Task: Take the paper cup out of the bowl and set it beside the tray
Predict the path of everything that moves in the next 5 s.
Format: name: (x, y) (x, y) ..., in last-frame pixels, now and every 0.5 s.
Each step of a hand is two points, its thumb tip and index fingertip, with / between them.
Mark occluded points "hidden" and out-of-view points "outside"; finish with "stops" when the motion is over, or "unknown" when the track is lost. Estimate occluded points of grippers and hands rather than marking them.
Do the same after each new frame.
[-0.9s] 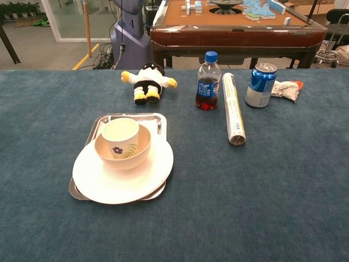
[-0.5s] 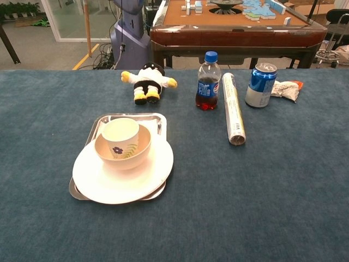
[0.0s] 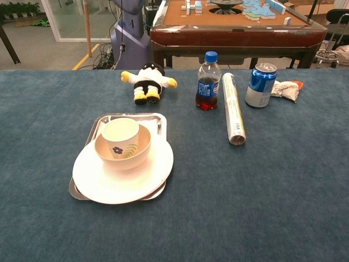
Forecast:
left robot hand: outside (0, 146)/(7, 103) (11, 149)/(40, 107) (47, 153)/(79, 115) (73, 154)/(103, 120) (91, 157)/(119, 127) (102, 158)/(129, 131) (109, 158)/(132, 133) (112, 157)/(128, 136) (112, 156)/(122, 140) (110, 154)/(114, 142)

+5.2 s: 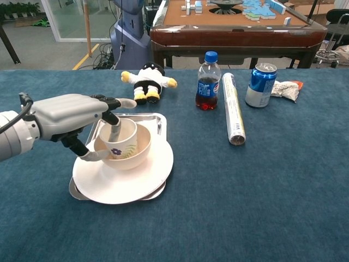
white floral paper cup: (120, 141) (110, 140) (104, 135) (97, 109) (84, 105) (78, 107) (73, 114) (69, 120) (69, 124) (70, 124) (66, 126)
left robot hand: (109, 153)/(112, 142) (111, 151)/(106, 144) (111, 147)/(102, 140) (104, 123)/(95, 116) (90, 118)/(81, 111) (83, 119)/(74, 113) (77, 124)/(69, 119) (73, 130)/(66, 123) (72, 134)/(68, 127) (72, 130)/(80, 119) (58, 118)/(76, 106)

